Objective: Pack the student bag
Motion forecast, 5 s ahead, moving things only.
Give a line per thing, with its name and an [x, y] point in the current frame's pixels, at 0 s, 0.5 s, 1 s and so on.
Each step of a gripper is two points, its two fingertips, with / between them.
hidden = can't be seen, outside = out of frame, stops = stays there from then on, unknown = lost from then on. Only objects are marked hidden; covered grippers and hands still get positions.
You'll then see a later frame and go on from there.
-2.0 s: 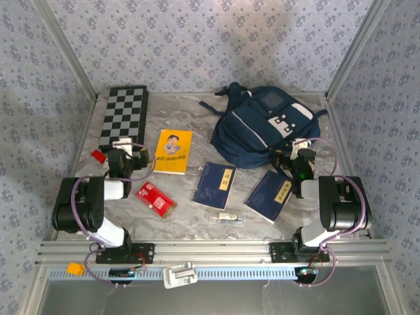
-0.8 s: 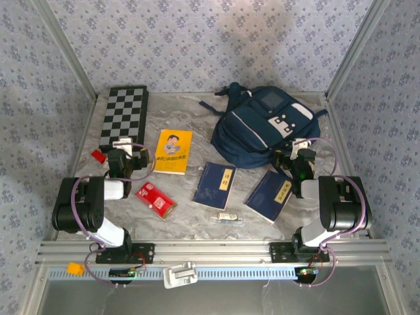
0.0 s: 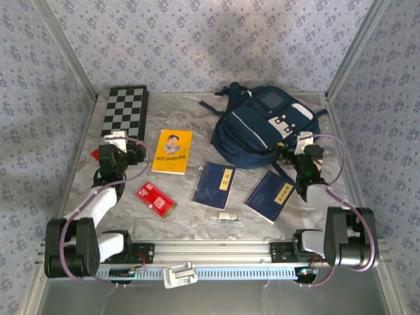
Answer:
navy blue backpack: [262, 126] [262, 126] [262, 126] [263, 126] [264, 126] [264, 126] [251, 127] [237, 127] [231, 127] [234, 127] [241, 125]
yellow book with cartoon cover: [173, 152] [173, 152] [173, 152] [173, 152] [173, 152] [173, 152] [168, 152] [164, 153] stops
navy book with yellow label: [215, 186] [215, 186] [215, 186] [215, 186] [215, 186] [215, 186] [210, 190] [204, 193] stops
robot's left gripper: [116, 144]/[139, 143] [111, 149]/[130, 138] [140, 156]/[157, 146] [176, 155]/[193, 148] [208, 145]/[221, 139] [220, 138]/[222, 137] [202, 141]/[202, 141] [182, 143]/[188, 140] [191, 152]/[201, 147] [201, 162]/[212, 156] [203, 147]/[214, 142]
robot's right gripper: [282, 144]/[305, 144] [293, 141]/[314, 152] [268, 156]/[287, 166] [266, 160]/[281, 175] [278, 155]/[290, 173] [275, 146]/[287, 164] [250, 140]/[264, 154] [246, 137]/[260, 151] [259, 138]/[270, 150] [258, 141]/[262, 146] [265, 144]/[265, 144]

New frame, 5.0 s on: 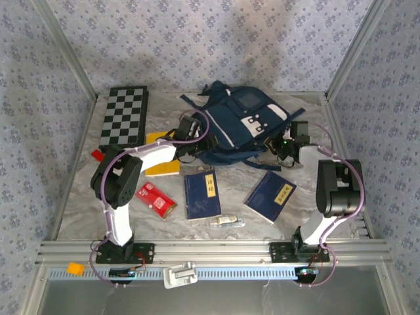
robot's left gripper: [203, 147]/[214, 142] [192, 129]/[202, 124] [204, 148]/[216, 149] [235, 174]/[246, 179] [246, 159]/[256, 163] [250, 154]/[251, 155] [246, 156]/[246, 156] [235, 156]/[235, 156] [240, 160]/[240, 160] [245, 162]/[245, 162] [246, 162]/[246, 162]
robot's right gripper: [265, 143]/[265, 144] [261, 149]/[261, 149] [262, 148]/[262, 148] [261, 146]/[261, 146] [260, 145]/[260, 145] [260, 145]/[260, 145] [260, 146]/[260, 146] [262, 146]/[262, 146] [270, 137]/[270, 137] [268, 131]/[273, 144] [253, 148]/[259, 161]

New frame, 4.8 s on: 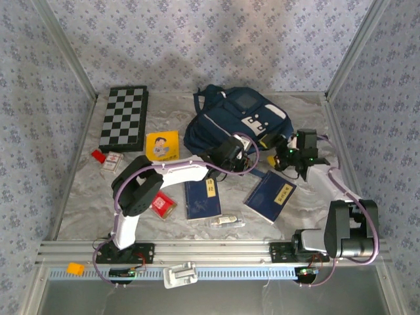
navy blue backpack: [237, 122] [237, 122] [240, 124] [247, 127] [250, 129] [251, 130] [241, 128] [232, 127] [232, 127] [232, 127] [236, 126]
robot's left gripper: [245, 162]/[246, 162] [246, 163]/[246, 163] [237, 164]/[237, 164] [221, 165]/[221, 165] [233, 167]/[233, 167] [237, 167]/[237, 167] [215, 159]/[215, 159] [233, 165]/[233, 165] [235, 164]/[235, 164] [233, 165]/[233, 165] [210, 150]/[210, 150]
robot's right gripper: [261, 142]/[268, 157] [253, 144]/[256, 152] [256, 149]/[256, 149] [267, 146]/[269, 149] [261, 153]/[269, 170] [252, 158]/[255, 163] [261, 154]/[262, 155] [264, 138]/[273, 147] [250, 154]/[262, 165] [250, 156]/[252, 158] [262, 148]/[262, 149]

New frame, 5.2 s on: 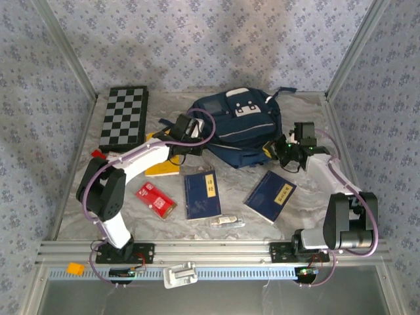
robot's left gripper: [199, 146]/[200, 146] [194, 130]/[194, 130] [185, 136]/[194, 135] [146, 153]/[160, 148] [128, 167]/[142, 157] [139, 167]/[151, 158] [144, 168]/[154, 161] [146, 171]/[154, 164] stops
robot's right gripper: [265, 148]/[265, 149] [256, 153]/[256, 154] [251, 148]/[261, 159] [210, 156]/[227, 161] [175, 157]/[191, 158] [181, 153]/[198, 154] [180, 155]/[192, 155] [174, 158]/[185, 159] [171, 159]/[181, 160] [169, 154]/[178, 155] [167, 152]/[174, 153]

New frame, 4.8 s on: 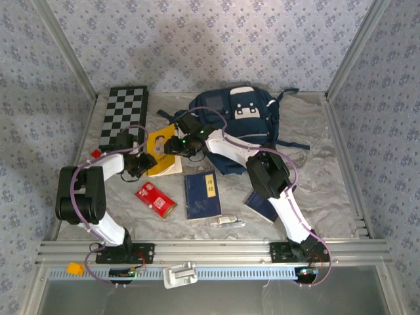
yellow book with cartoon cover: [163, 151] [163, 151] [165, 144] [168, 136] [171, 130] [173, 126] [176, 123] [179, 120] [184, 118] [192, 114] [196, 113]
robot's left gripper: [148, 170]/[155, 165] [148, 170]/[155, 165] [149, 170]/[156, 165] [136, 160]/[145, 151] [144, 148]/[151, 137] [159, 145]/[165, 136] [166, 136]/[169, 130] [170, 134]/[171, 133] [174, 130]/[174, 128] [185, 124]/[186, 123] [186, 125]/[187, 123]
robot's right gripper: [167, 152]/[175, 154] [168, 154]/[176, 155] [173, 155]/[173, 155] [167, 145]/[168, 145] [180, 131]/[181, 131] [186, 132]/[186, 133] [191, 131]/[191, 131] [193, 131]/[194, 131] [198, 133]/[211, 139] [203, 125]/[211, 136] [203, 120]/[207, 129]

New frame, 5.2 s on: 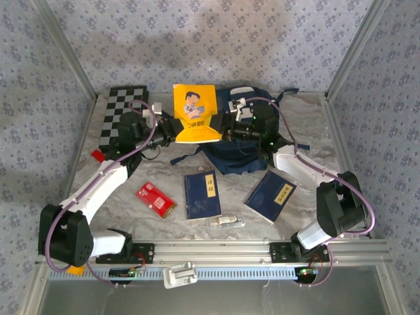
yellow book with cartoon cover: [196, 114] [206, 119] [241, 136] [272, 150] [285, 156] [285, 157] [285, 158] [283, 158] [279, 159] [276, 161] [273, 162]
robot's left gripper: [186, 125]/[187, 124] [189, 132]/[191, 130] [195, 147]/[205, 149] [222, 152]/[232, 162] [238, 154]/[246, 164] [239, 151]/[244, 156] [241, 155]/[243, 156] [242, 149]/[242, 149] [239, 142]/[239, 142] [238, 151]/[239, 151] [243, 148]/[243, 148]
robot's right gripper: [205, 123]/[208, 128] [211, 132]/[212, 133] [247, 149]/[248, 150] [276, 161]/[278, 162] [286, 165]/[288, 167] [287, 165]/[288, 167] [286, 167]/[288, 169] [285, 167]/[286, 169] [274, 166]/[276, 167] stops

